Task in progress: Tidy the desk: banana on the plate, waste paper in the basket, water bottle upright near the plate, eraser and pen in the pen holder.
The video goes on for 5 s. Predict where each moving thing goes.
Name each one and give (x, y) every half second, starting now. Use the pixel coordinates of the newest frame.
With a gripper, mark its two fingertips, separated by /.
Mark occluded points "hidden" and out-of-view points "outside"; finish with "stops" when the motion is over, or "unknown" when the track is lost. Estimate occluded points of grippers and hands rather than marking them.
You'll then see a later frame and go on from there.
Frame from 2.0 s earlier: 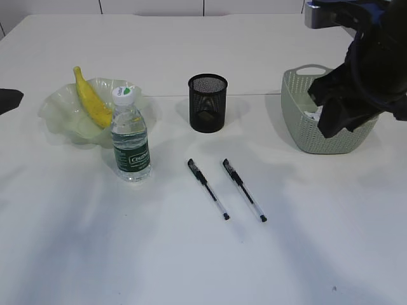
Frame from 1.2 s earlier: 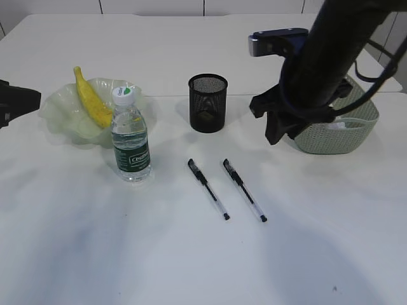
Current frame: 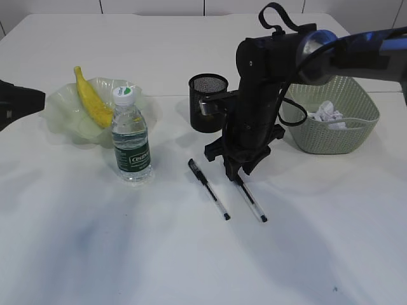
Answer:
black and clear pen: (245, 190) (245, 190) (245, 190) (245, 190) (243, 192) (239, 172) (232, 121) (225, 70) (219, 41) (212, 45) (211, 57)
robot's right gripper: (229, 175)/(243, 170) (227, 173)/(241, 168) (226, 173)/(240, 168) (227, 181)/(240, 176) (230, 180)/(235, 178) (232, 176)/(234, 175) (240, 118)/(242, 117) (223, 53)/(226, 52) (213, 18)/(216, 17) (212, 31)/(214, 31) (210, 44)/(213, 43)

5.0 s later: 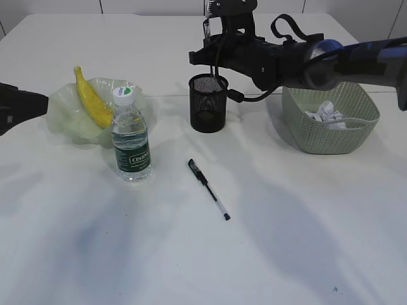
black and clear pen: (211, 58) (210, 61) (207, 72) (205, 84) (203, 95) stops
robot's right gripper: (210, 44)/(213, 44) (209, 47)/(213, 46) (206, 47)/(217, 45) (209, 34)/(220, 31) (224, 25)/(237, 22) (236, 70)/(250, 68) (208, 116)/(221, 113) (205, 152)/(217, 149) (202, 172)/(213, 169) (198, 175)/(209, 172) (198, 184)/(209, 181)

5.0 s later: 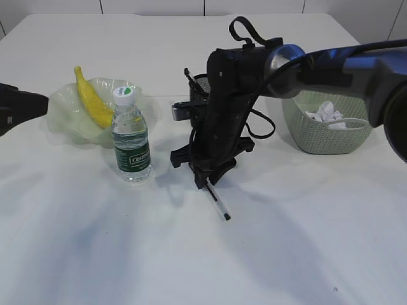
black and clear pen: (209, 189) (209, 189) (209, 189) (209, 189) (209, 187) (210, 183) (212, 179) (229, 162) (249, 143) (242, 106) (234, 78)
robot's right gripper: (198, 184)/(209, 181) (198, 184)/(208, 181) (197, 183)/(208, 180) (196, 182)/(207, 179) (196, 184)/(207, 181) (199, 183)/(202, 183) (204, 177)/(206, 177) (225, 153)/(227, 153) (246, 143)/(249, 142) (249, 92)/(251, 92) (244, 62)/(246, 61)

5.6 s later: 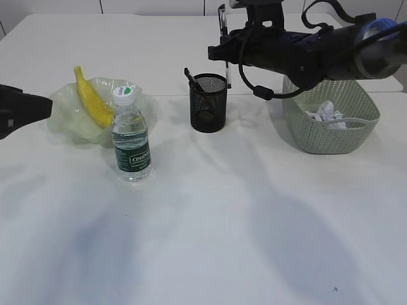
black and clear pen: (225, 46) (214, 46) (218, 55) (214, 69) (209, 89) stops
robot's left gripper: (22, 98)/(45, 107) (28, 107)/(50, 115) (30, 110)/(52, 119) (30, 110)/(52, 119) (30, 110)/(52, 119) (29, 110)/(51, 118) (29, 110)/(51, 118) (21, 98)/(44, 105) outside/(13, 68) outside outside
robot's right gripper: (225, 42)/(227, 42) (216, 41)/(218, 40) (219, 53)/(221, 52) (216, 52)/(220, 51) (213, 53)/(223, 50) (225, 51)/(235, 49) (263, 46)/(274, 43) (271, 78)/(281, 76) (302, 87)/(312, 85) (386, 114)/(399, 113) outside

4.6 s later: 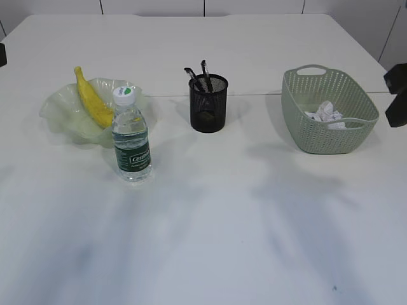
robot's right gripper: (391, 118)/(404, 117) outside outside stops

